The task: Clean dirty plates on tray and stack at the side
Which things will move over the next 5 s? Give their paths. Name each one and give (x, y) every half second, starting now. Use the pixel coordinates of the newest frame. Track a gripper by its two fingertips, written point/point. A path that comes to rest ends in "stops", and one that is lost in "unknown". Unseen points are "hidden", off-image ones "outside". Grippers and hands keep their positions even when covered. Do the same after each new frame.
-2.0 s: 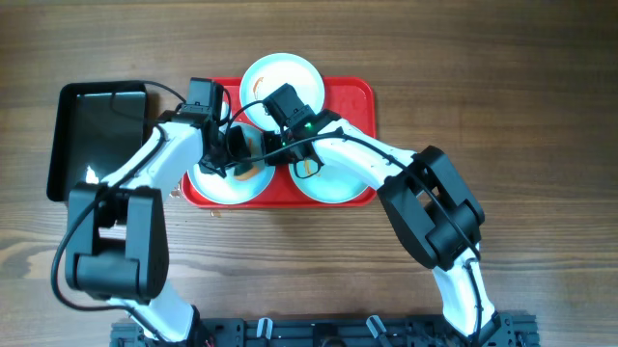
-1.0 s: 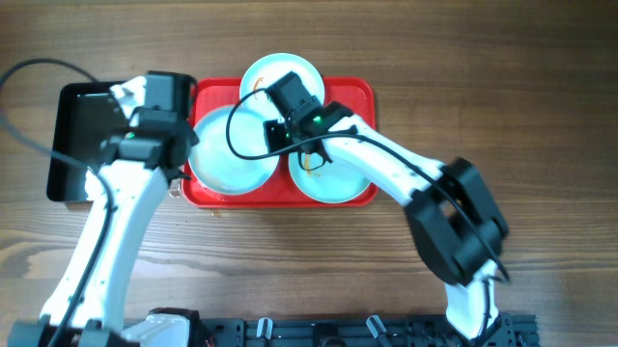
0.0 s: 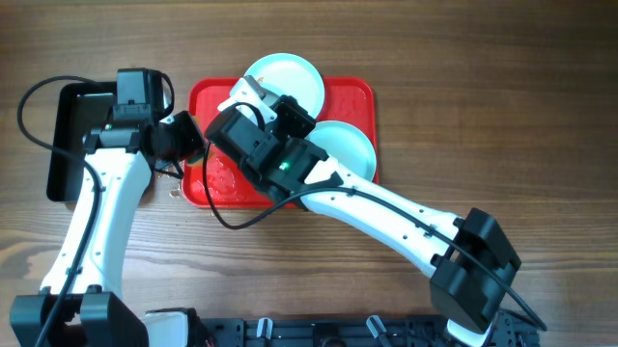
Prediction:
light blue plate: (267, 123) (268, 123) (263, 133) (265, 139) (287, 130) (274, 120) (321, 100) (408, 77) (445, 111) stops
orange and green sponge: (193, 143) (194, 143) (196, 146) (198, 150) (199, 150) (199, 149) (199, 149) (199, 149) (199, 149) (183, 114) (123, 143)
robot's left gripper: (191, 141)/(192, 141) (192, 142)/(192, 142) (192, 142)/(192, 142) (194, 147)/(194, 147) (194, 145)/(194, 145) (194, 145)/(194, 145) (194, 144)/(194, 144) (195, 144)/(195, 144) (195, 144)/(195, 144) (174, 111)/(174, 111) (105, 138)/(105, 138)
robot's right gripper: (293, 98)/(293, 98) (298, 99)/(298, 99) (292, 109)/(292, 109) (297, 118)/(298, 118) (332, 113)/(333, 113) (308, 103)/(309, 102) (325, 105)/(325, 105) (463, 91)/(463, 92) (469, 104)/(501, 130) (374, 82)/(410, 95) (294, 107)/(336, 102)

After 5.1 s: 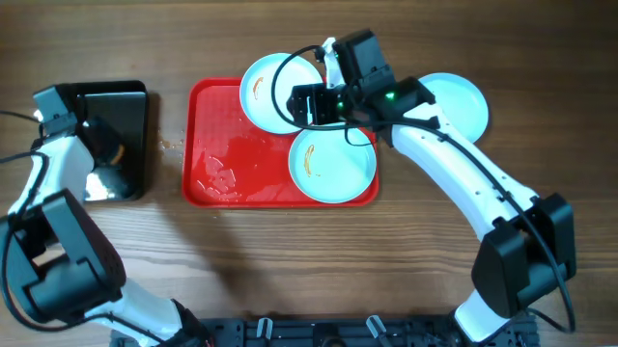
light blue plate: (282, 93) (282, 93) (282, 93) (282, 93) (273, 100) (250, 118) (228, 144) (231, 147) (234, 145) (237, 143) (238, 142)
orange and green sponge: (111, 149) (104, 162) (99, 158) (99, 158) (99, 158) (99, 158) (100, 159) stops
robot's left gripper: (101, 145)/(101, 144) (83, 161)/(107, 138) (60, 131)/(88, 91) (68, 136)/(94, 96) (68, 136)/(94, 96) (68, 136)/(94, 97) (70, 136)/(95, 98) (81, 146)/(109, 109) (81, 146)/(110, 110) (82, 146)/(111, 118) (79, 165)/(104, 135)
robot's right gripper: (290, 105)/(332, 99) (301, 114)/(345, 105) (300, 74)/(342, 65) (310, 90)/(335, 87) (318, 94)/(321, 93) (295, 105)/(296, 105) (266, 140)/(267, 140) (276, 136)/(278, 136) stops

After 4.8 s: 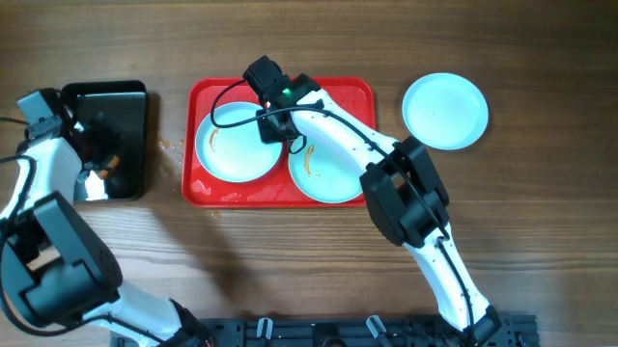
orange and green sponge: (103, 162) (103, 162) (103, 162) (106, 160) (99, 125) (116, 131) (99, 104) (86, 92) (87, 103) (73, 89) (79, 103)
robot's left gripper: (91, 160)/(118, 132) (80, 161)/(97, 139) (90, 158)/(102, 141) (96, 158)/(100, 152) (100, 131)/(101, 131) (113, 124)/(113, 124) (88, 81)/(88, 81) (108, 118)/(108, 118) (67, 73)/(67, 73) (86, 96)/(86, 96) (80, 104)/(80, 104)

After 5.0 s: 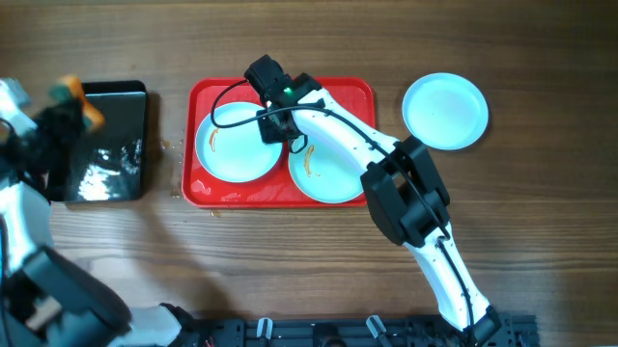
orange and green sponge: (79, 103) (59, 88) (51, 80) (69, 91) (96, 124) (127, 118) (159, 112) (191, 106) (204, 122) (216, 138) (222, 151)
robot's left gripper: (80, 104)/(80, 104) (56, 86)/(56, 86) (90, 121)/(90, 121) (45, 65)/(45, 65) (98, 122)/(98, 122) (72, 76)/(72, 76) (105, 94)/(105, 94) (196, 107)/(196, 106) (231, 140)/(231, 140) (236, 146)/(236, 146) (212, 145)/(212, 145)

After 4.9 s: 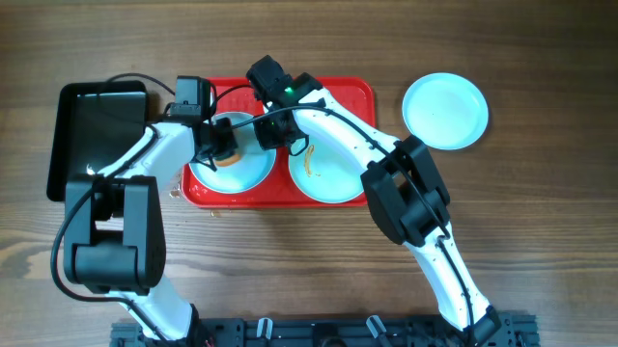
light blue plate: (233, 152) (233, 152) (233, 152) (234, 152) (233, 153) (243, 142) (273, 104) (296, 63) (304, 49) (330, 59) (398, 67)
orange and green sponge: (226, 150) (209, 151) (218, 147) (224, 151) (183, 129) (178, 128) (208, 146) (212, 146) stops
robot's left gripper: (222, 145)/(222, 145) (196, 149)/(196, 149) (219, 139)/(219, 139) (223, 152)/(224, 152) (192, 151)/(193, 151) (177, 123)/(177, 123) (200, 138)/(200, 138) (211, 139)/(211, 139) stops
robot's right gripper: (272, 141)/(272, 141) (273, 141)/(273, 141) (273, 141)/(273, 141) (274, 140)/(274, 140) (271, 142)/(271, 142) (276, 138)/(276, 138) (320, 74)/(320, 74) (316, 35)/(316, 35) (324, 12)/(324, 12) (352, 57)/(352, 57) (465, 74)/(465, 74)

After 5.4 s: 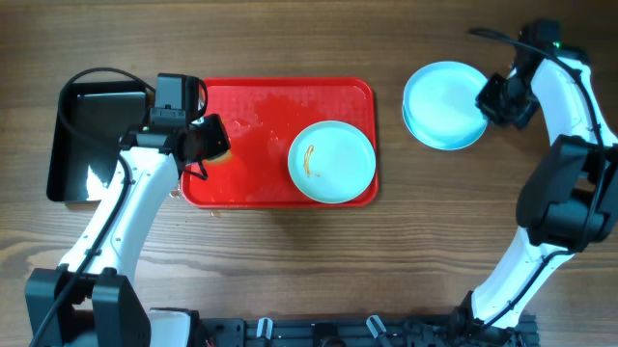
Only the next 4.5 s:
light blue plate: (332, 162) (332, 162) (332, 162) (332, 162) (323, 162) (295, 162) (294, 162) (291, 161) (287, 160) (284, 154)
orange and green sponge: (216, 146) (216, 146) (218, 146) (221, 147) (221, 147) (222, 148) (223, 150) (224, 150) (225, 150) (230, 147)
robot's left gripper: (214, 138)/(214, 138) (214, 138)/(214, 138) (219, 142)/(219, 142) (219, 141)/(219, 141) (219, 141)/(219, 141) (221, 141)/(221, 141) (221, 143)/(221, 143) (221, 145)/(222, 145) (221, 144)/(222, 144) (235, 145)/(236, 145)
robot's right gripper: (486, 117)/(490, 119) (445, 111)/(460, 123) (354, 141)/(373, 139) (349, 136)/(365, 130) (351, 148)/(363, 143) (321, 150)/(336, 149) (325, 149)/(352, 152) (324, 166)/(344, 171) (324, 166)/(336, 169) (326, 160)/(326, 160)

